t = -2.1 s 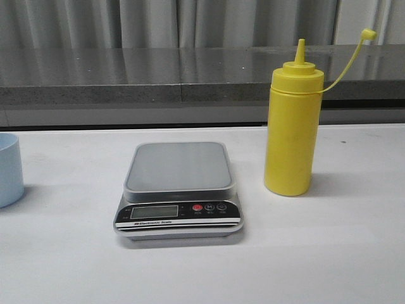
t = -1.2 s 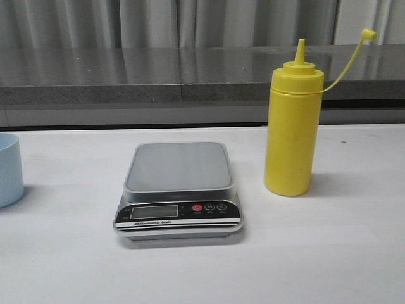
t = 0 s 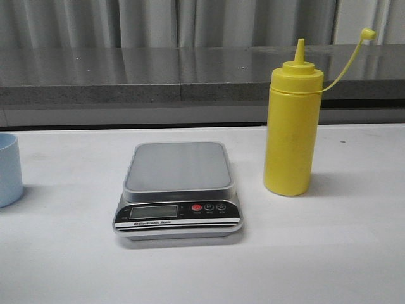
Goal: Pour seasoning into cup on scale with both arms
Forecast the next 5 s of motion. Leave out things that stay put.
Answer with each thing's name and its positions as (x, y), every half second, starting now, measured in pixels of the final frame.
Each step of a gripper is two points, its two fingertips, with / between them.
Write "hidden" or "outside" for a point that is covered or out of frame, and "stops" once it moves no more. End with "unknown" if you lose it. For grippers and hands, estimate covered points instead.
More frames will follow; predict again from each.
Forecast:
light blue cup: (3, 170) (3, 170) (3, 170) (3, 170) (12, 157) (35, 125) (59, 94) (99, 84) (148, 105) (170, 122) (170, 132)
robot's left gripper: outside outside outside outside outside outside outside (76, 62)/(78, 62) (128, 87)/(129, 87) (147, 103)/(149, 103) (149, 116)/(150, 116)

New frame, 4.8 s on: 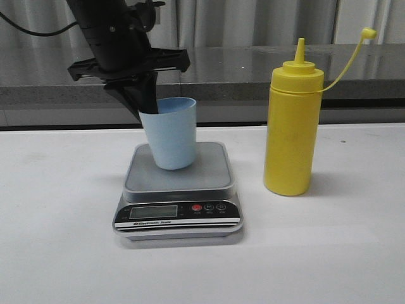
robot's left gripper: (148, 115)/(150, 115) (149, 116)/(150, 116) (134, 106)/(171, 104) (112, 67)/(151, 63) outside outside outside stops

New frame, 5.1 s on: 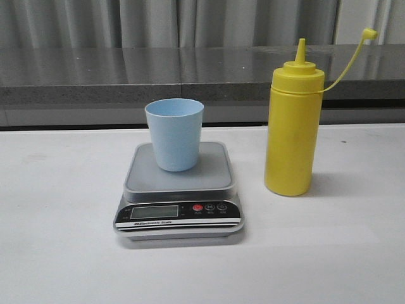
yellow squeeze bottle: (293, 125) (293, 125) (293, 125) (293, 125) (293, 125) (293, 125) (293, 125) (294, 124) (286, 111) (296, 93) (280, 72)
robot's right gripper: outside (399, 59)/outside (329, 99)/(375, 92) (305, 123)/(348, 115) (299, 126)/(340, 120) (287, 138)/(327, 132) (275, 129)/(313, 123) (275, 123)/(306, 118) (267, 111)/(297, 102) (279, 104)/(299, 78) (267, 87)/(274, 52)

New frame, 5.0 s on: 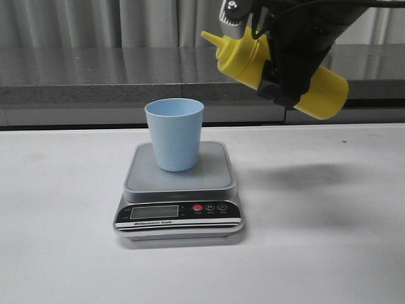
yellow squeeze bottle: (280, 72) (270, 85) (271, 76) (275, 66) (280, 56) (285, 47) (288, 64) (289, 97) (283, 118) (284, 121) (287, 124)
robot's right gripper: (267, 87)/(274, 52) (262, 102)/(257, 66) (268, 89)/(257, 54) (261, 89)/(252, 53) (242, 76)/(249, 39) (245, 31)/(273, 11) (283, 60)/(315, 50) (267, 100)/(296, 92) (263, 120)/(291, 112) (262, 119)/(292, 112) (262, 122)/(296, 115)

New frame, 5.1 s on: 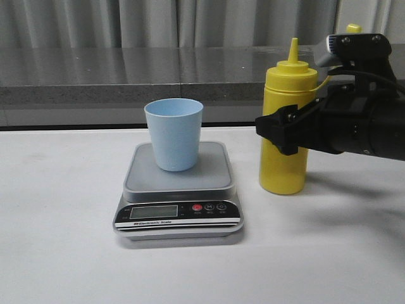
robot's right gripper: (264, 126)/(299, 120) (276, 145)/(311, 139) (321, 138)/(364, 133) (386, 86)/outside outside outside stops

